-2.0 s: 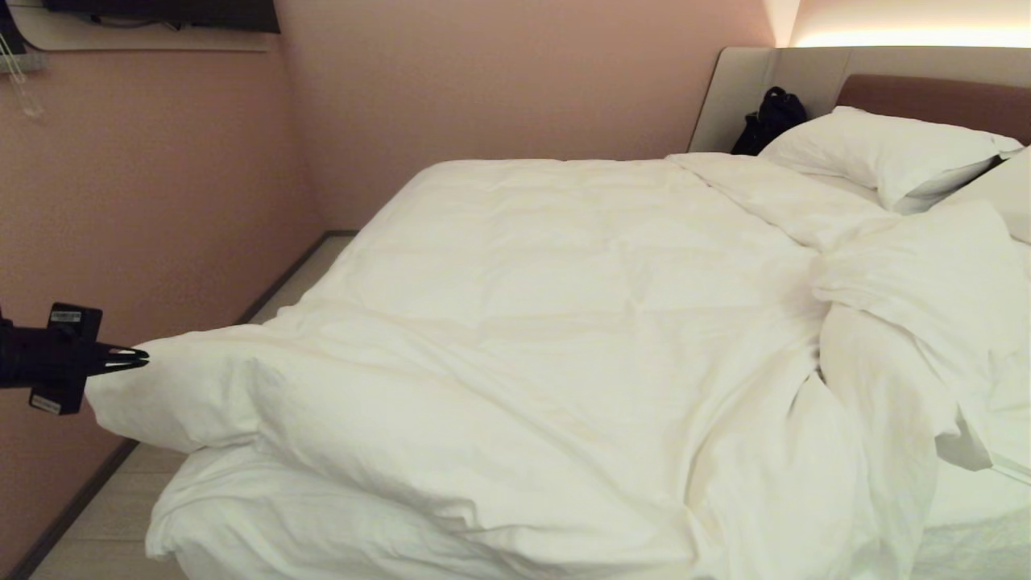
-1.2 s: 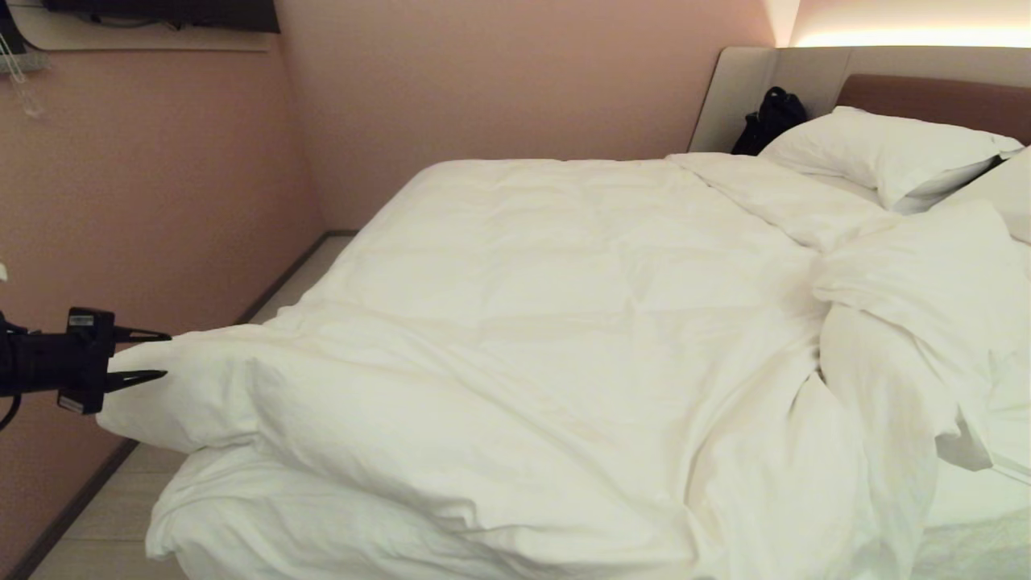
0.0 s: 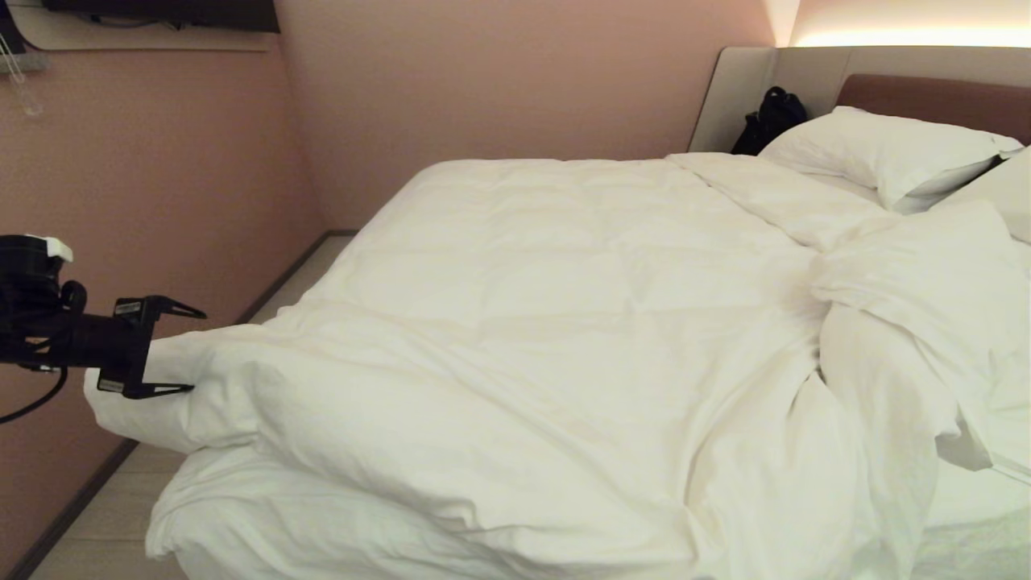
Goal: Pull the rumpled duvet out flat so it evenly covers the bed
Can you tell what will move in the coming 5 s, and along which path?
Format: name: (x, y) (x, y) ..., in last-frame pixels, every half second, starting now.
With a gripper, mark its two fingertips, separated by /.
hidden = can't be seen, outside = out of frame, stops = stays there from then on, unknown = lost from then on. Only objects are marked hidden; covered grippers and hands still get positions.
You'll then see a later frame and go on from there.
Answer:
black robot gripper: (208, 317)/(195, 388) (228, 336)/(206, 406) (240, 346)/(212, 415) (251, 354)/(217, 422) (242, 361)/(226, 406) (223, 370)/(229, 392) (168, 369)/(165, 384) (98, 380)/(95, 390) (67, 383)/(65, 392) (74, 401)/(67, 417) (41, 427)/(21, 467)

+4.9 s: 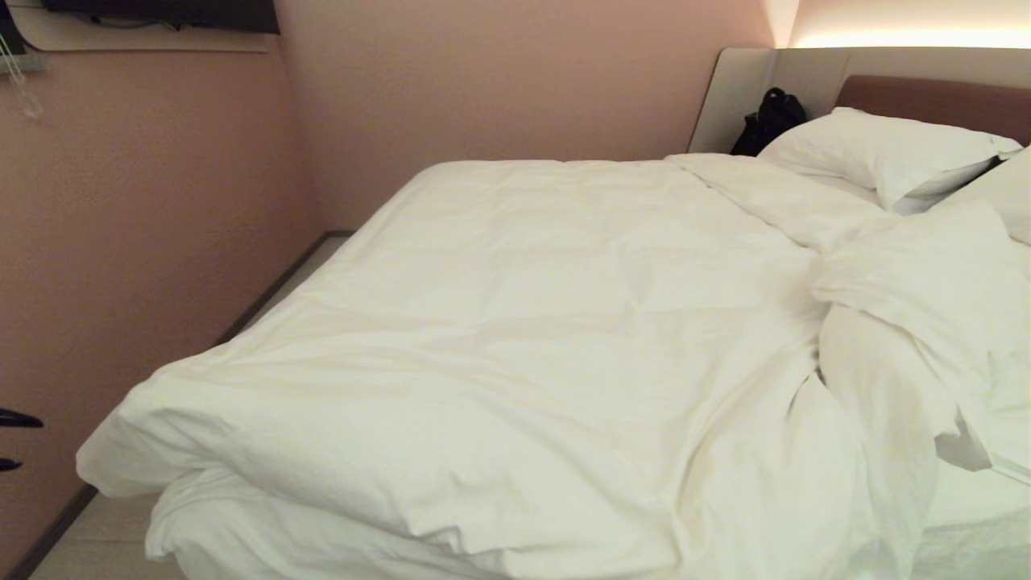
white duvet: (588, 358) (588, 358) (588, 358) (588, 358) (589, 358) (590, 358) (590, 358) (589, 357) (587, 355) (570, 352) (544, 348)
black robot gripper: (44, 424)/(23, 464) (23, 447)/(7, 488) (34, 449)/(15, 491) (111, 433)/(85, 465) (182, 426)/(156, 449) (213, 422)/(190, 442) (224, 417)/(210, 428) (217, 408)/(209, 415) (189, 379)/(183, 385) (144, 336)/(138, 343) (79, 282)/(73, 289)

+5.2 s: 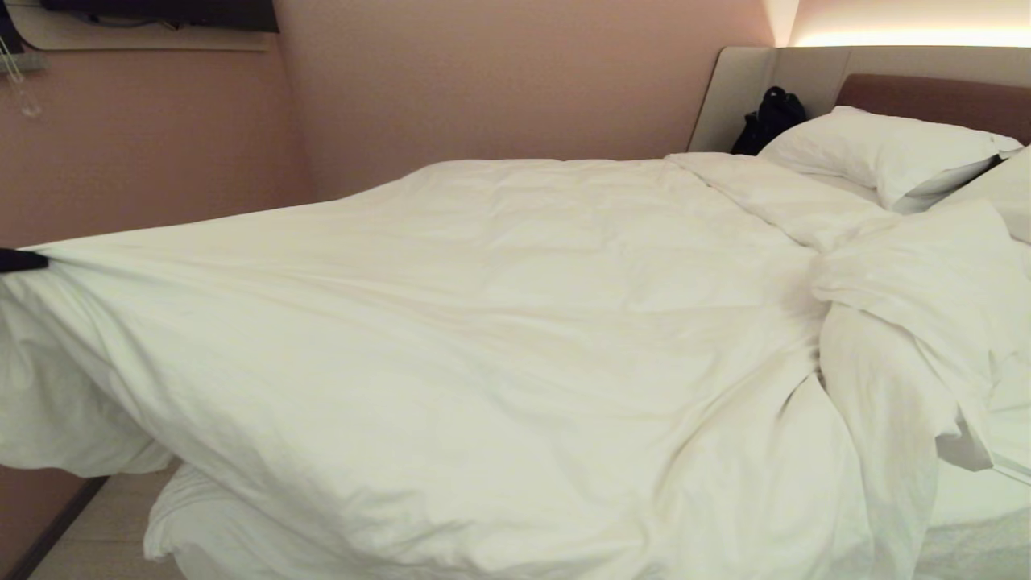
white duvet: (533, 346) (541, 355) (549, 364) stops
black robot gripper: (50, 259)/(45, 266) (79, 309)/(75, 316) (109, 359)/(104, 365) (108, 382)/(86, 397) (87, 387)/(37, 416) (69, 482)/(25, 499) (107, 522)/(76, 538) (140, 517)/(114, 537) (172, 506)/(148, 530) (196, 508)/(172, 534) (218, 505)/(194, 534)

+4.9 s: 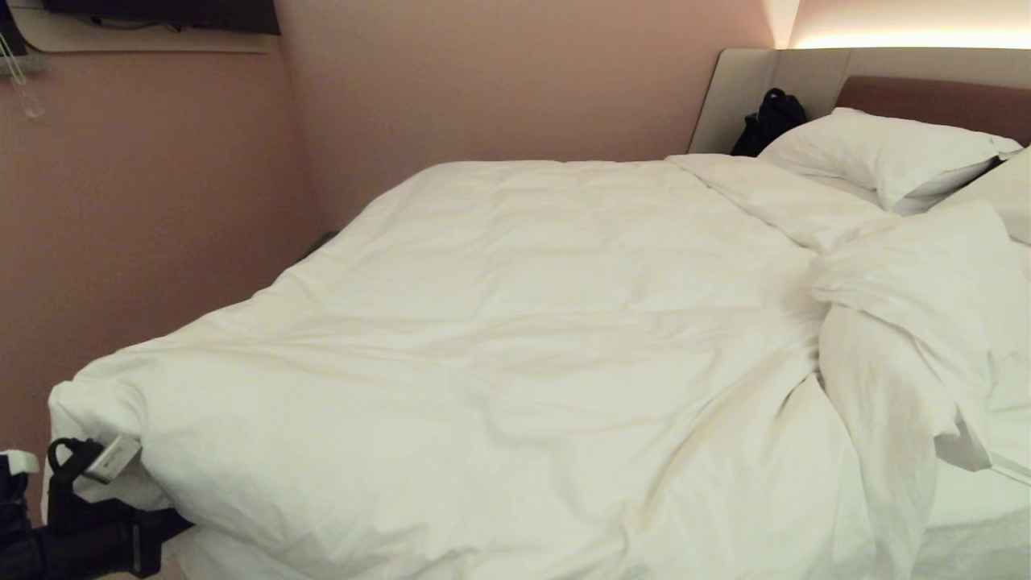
white duvet: (554, 369) (556, 367) (559, 367) (566, 365) (573, 362) (580, 359) (582, 359) (582, 359) (577, 359) (571, 359) (565, 359)
black robot gripper: (217, 509)/(193, 538) (225, 479)/(202, 508) (237, 440)/(216, 469) (262, 416)/(242, 444) (287, 391)/(268, 419) (312, 370)/(293, 396) (324, 378)/(308, 399) (321, 374)/(312, 385) (285, 364)/(279, 372) (235, 354)/(229, 361) (184, 344)/(179, 351)

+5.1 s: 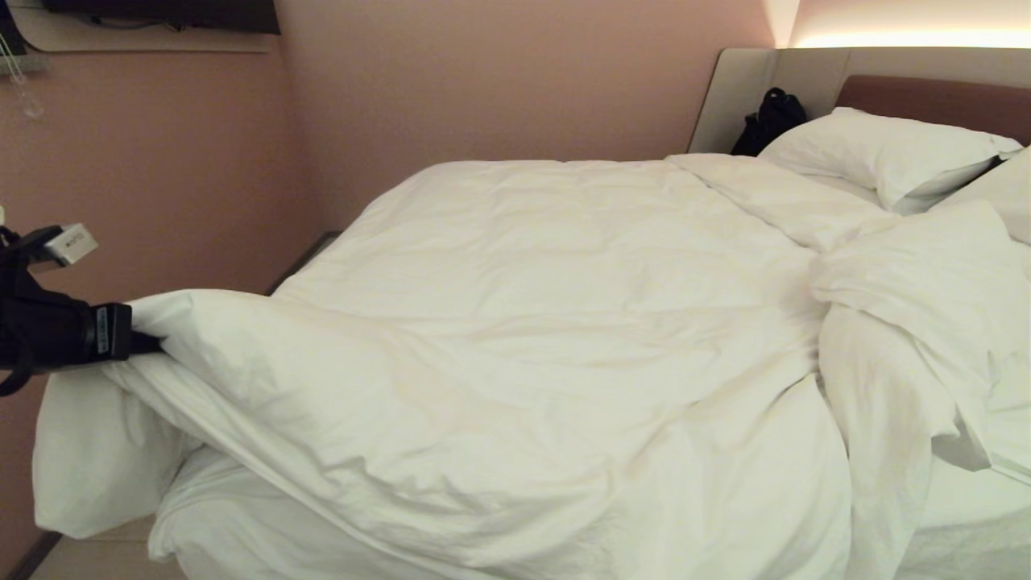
white duvet: (564, 359) (562, 364) (560, 369) (556, 373) stops
black robot gripper: (177, 343)/(172, 350) (183, 379)/(177, 387) (188, 414)/(182, 425) (180, 470)/(169, 479) (139, 499)/(118, 504) (84, 467)/(51, 474) (42, 420)/(3, 432) outside outside outside (84, 564)/(55, 578)

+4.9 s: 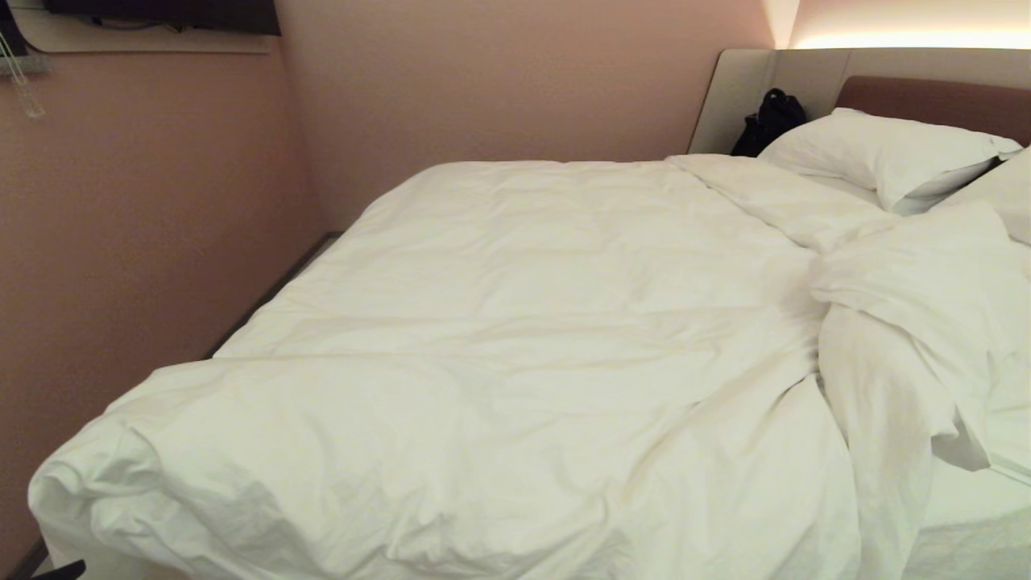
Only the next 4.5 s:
black robot gripper: (85, 565)/(56, 578) (78, 556)/(49, 578) (82, 549)/(53, 578) (112, 535)/(81, 577) (134, 520)/(102, 568) (141, 514)/(109, 562) (150, 511)/(117, 556) (160, 499)/(125, 555) (173, 482)/(136, 543) (179, 475)/(143, 534)

